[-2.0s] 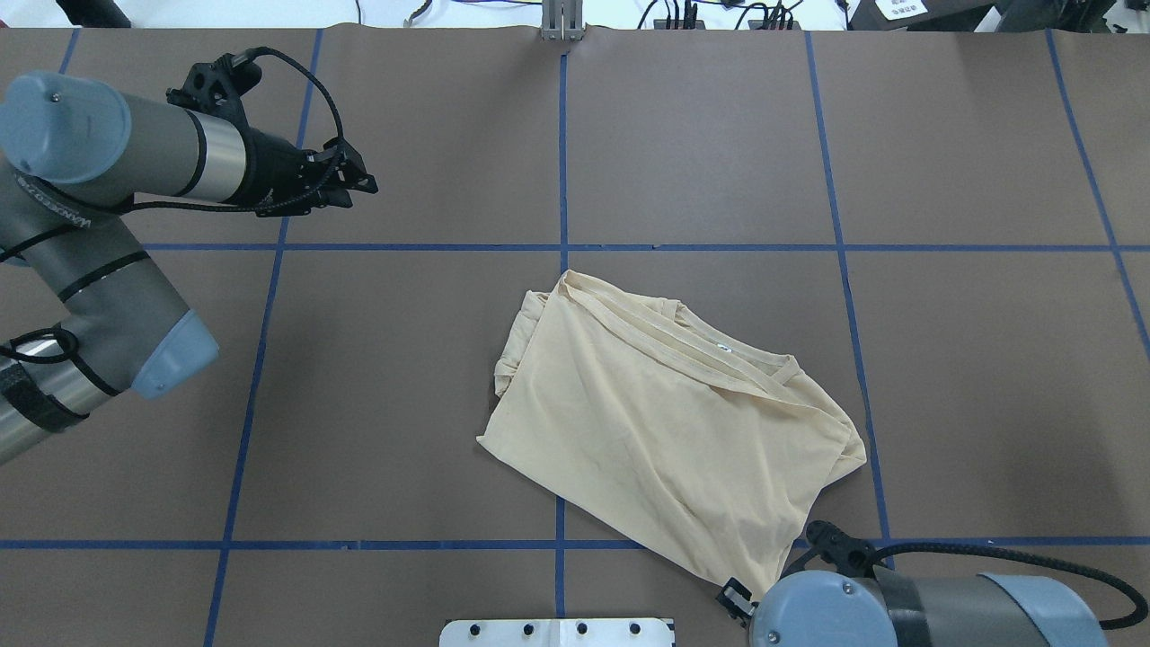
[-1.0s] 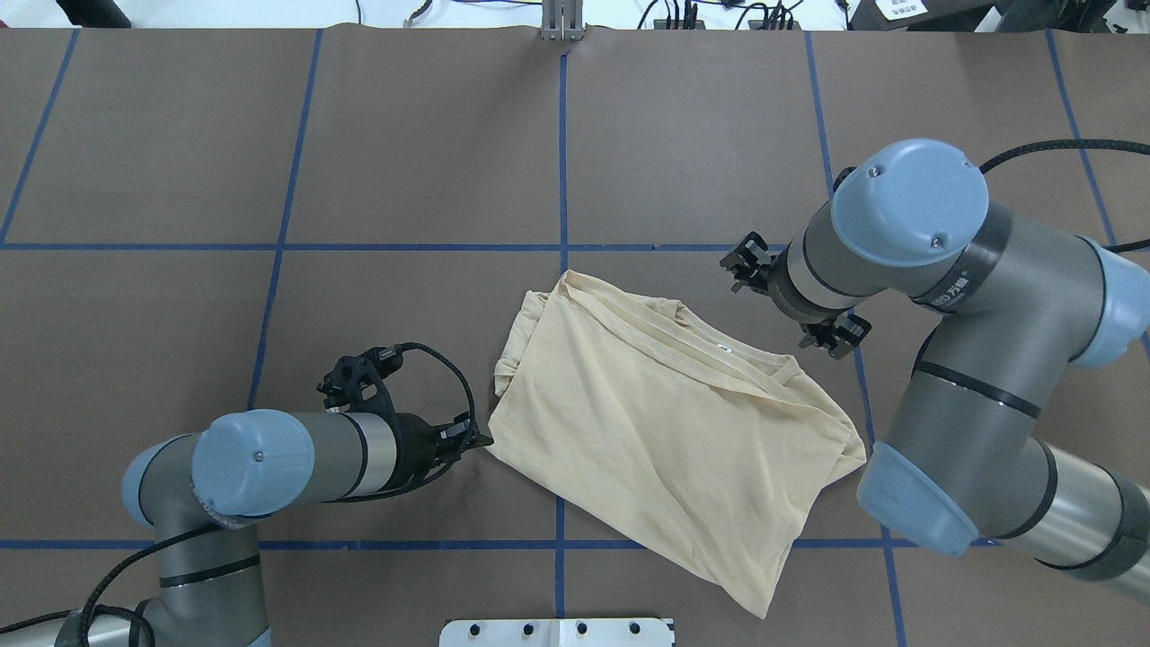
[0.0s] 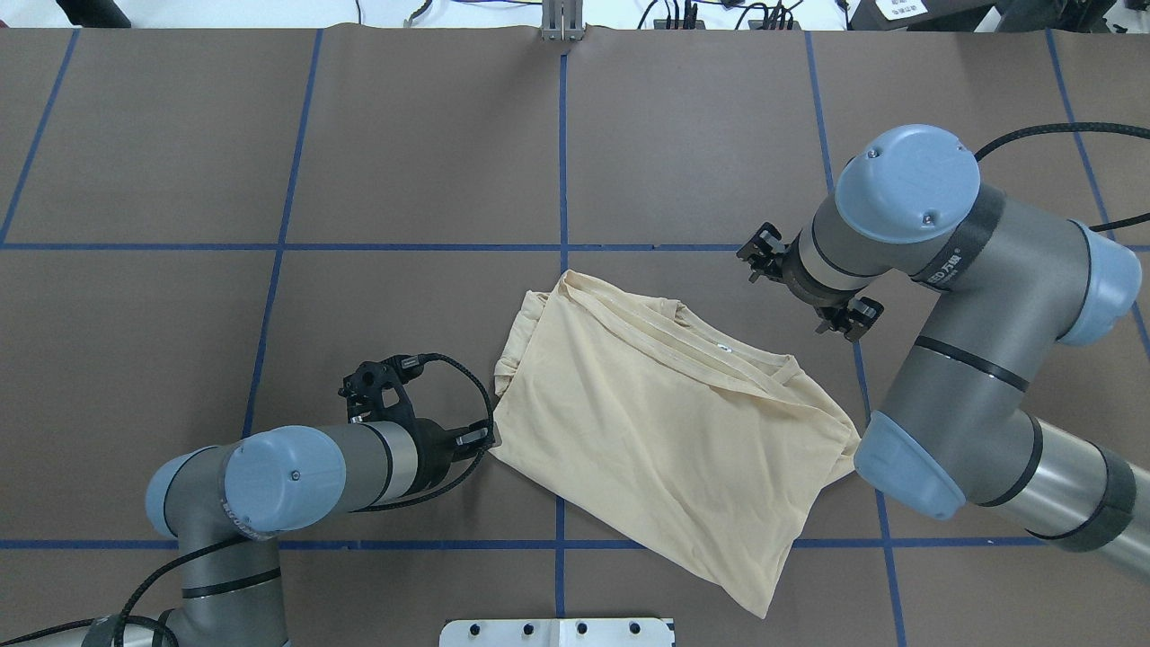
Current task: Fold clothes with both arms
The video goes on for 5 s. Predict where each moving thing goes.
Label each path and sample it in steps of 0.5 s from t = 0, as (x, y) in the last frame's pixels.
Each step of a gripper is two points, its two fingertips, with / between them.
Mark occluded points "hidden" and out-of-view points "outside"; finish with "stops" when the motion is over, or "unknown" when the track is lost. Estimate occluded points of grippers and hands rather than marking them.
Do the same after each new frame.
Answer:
cream shirt: (672, 428) (672, 428) (667, 423) (611, 392) (572, 355) (557, 341) stops
robot's left gripper: (469, 448)/(498, 438) (482, 444)/(510, 434) (486, 411)/(490, 409) (452, 294)/(454, 294) (466, 191)/(470, 190) (432, 204)/(460, 197) (418, 210)/(446, 203) stops
robot's right gripper: (758, 279)/(819, 325) (760, 281)/(821, 326) (761, 283)/(822, 327) (759, 283)/(819, 327) (721, 294)/(779, 338) (656, 352)/(709, 399) (624, 419)/(665, 477) (621, 441)/(657, 502) (623, 449)/(655, 507) (629, 459)/(648, 495) (637, 468)/(639, 471)

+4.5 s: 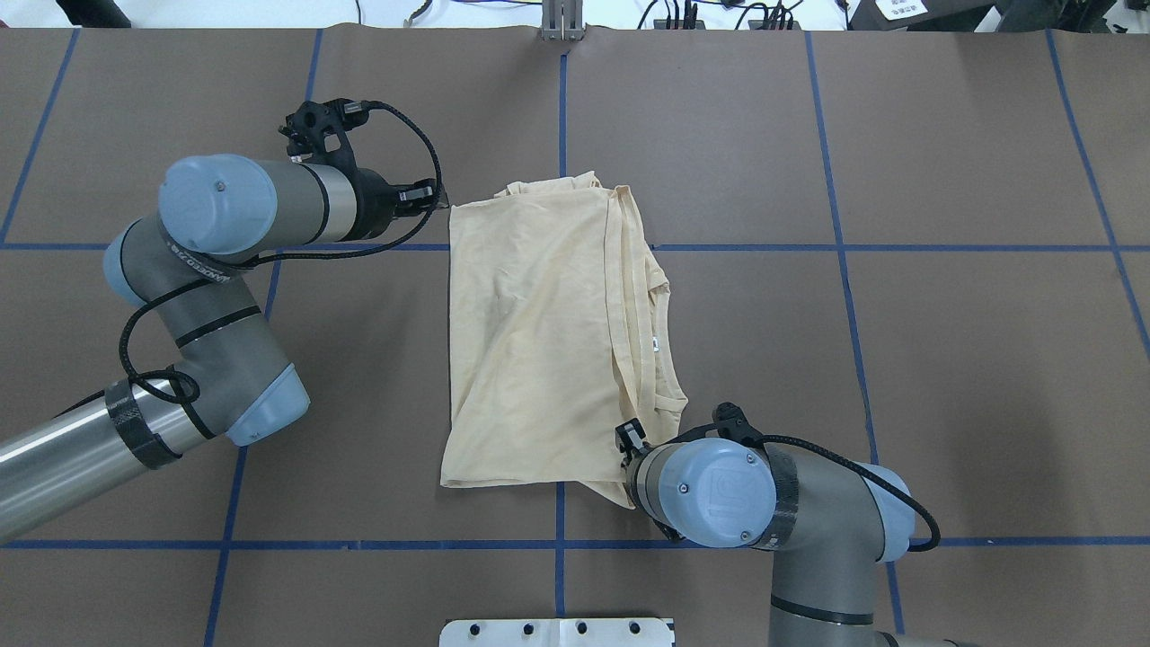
robot's left gripper: (418, 208)/(447, 201) (421, 206)/(450, 199) (418, 265)/(444, 250) (434, 413)/(457, 390) (447, 475)/(468, 454) (457, 489)/(477, 470) (458, 509)/(481, 487) (469, 505)/(475, 500) (471, 497)/(471, 497) (456, 511)/(483, 486) (456, 513)/(484, 486)
robot's right gripper: (629, 460)/(648, 495) (637, 468)/(639, 471) (645, 468)/(646, 471) stops

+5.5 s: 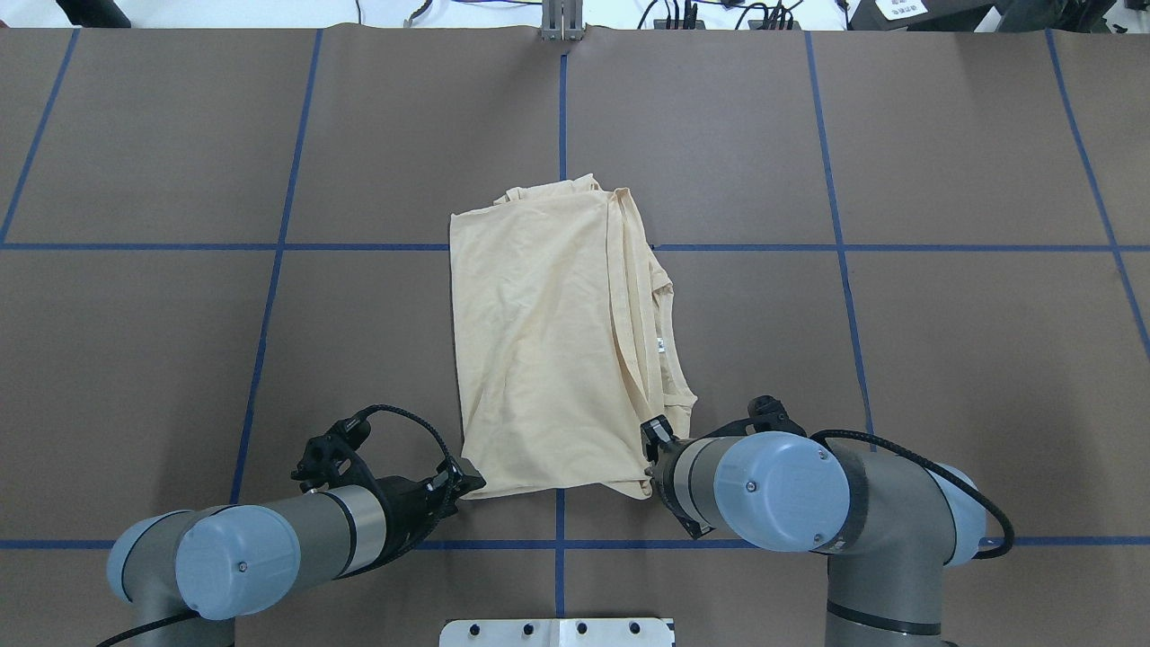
cream shirt: (562, 345) (564, 345) (564, 345) (565, 355) (566, 367) (568, 333) (557, 315) (559, 305) stops
robot's left gripper: (456, 503)/(482, 479) (471, 497)/(496, 473) (480, 477)/(484, 474) (479, 490)/(482, 488) (481, 484)/(484, 482) (458, 335)/(460, 333) (451, 271)/(453, 269) (426, 238)/(442, 227) (371, 201)/(425, 170) (265, 188)/(325, 177) (43, 167)/(104, 190)
robot's right gripper: (654, 472)/(655, 474) (657, 472)/(658, 475) (658, 474)/(659, 476) (665, 474)/(666, 477) (690, 463)/(692, 466) (660, 302)/(662, 305) (626, 231)/(627, 234) (607, 187)/(617, 203) (656, 87)/(695, 134) (812, 85)/(866, 125) (1013, 96)/(1080, 113)

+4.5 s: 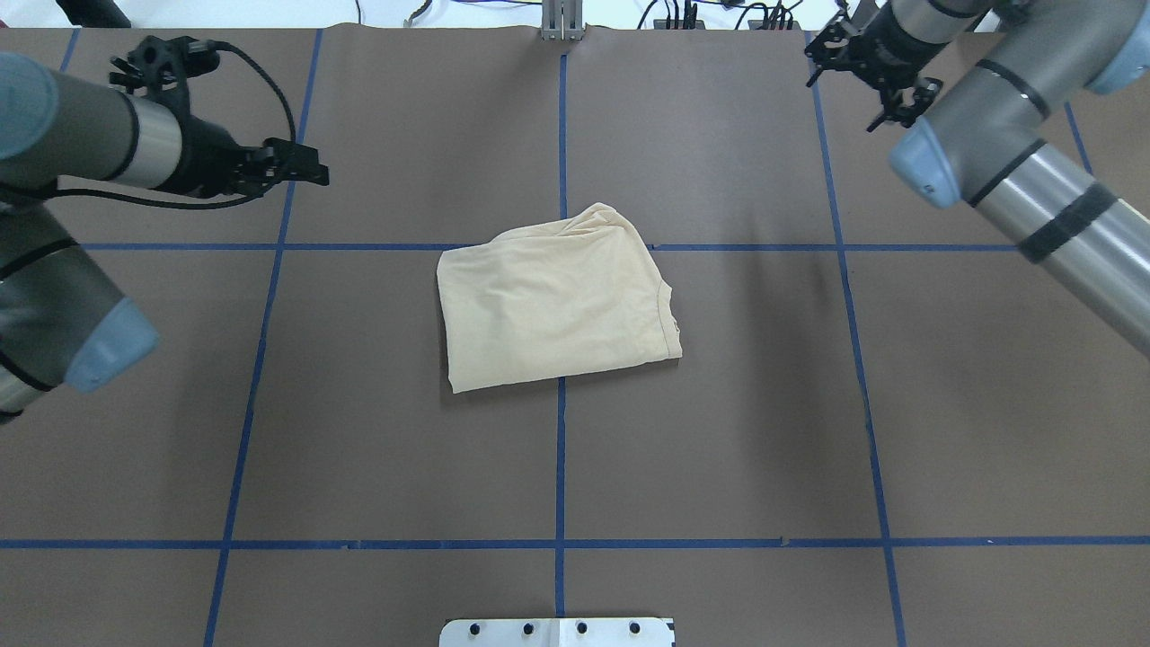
robot's left gripper: (262, 188)/(322, 178) (39, 166)/(100, 190) outside outside outside outside outside outside outside stops
robot's right gripper: (815, 85)/(869, 125) (1016, 96)/(1083, 113) outside outside outside outside outside outside stops

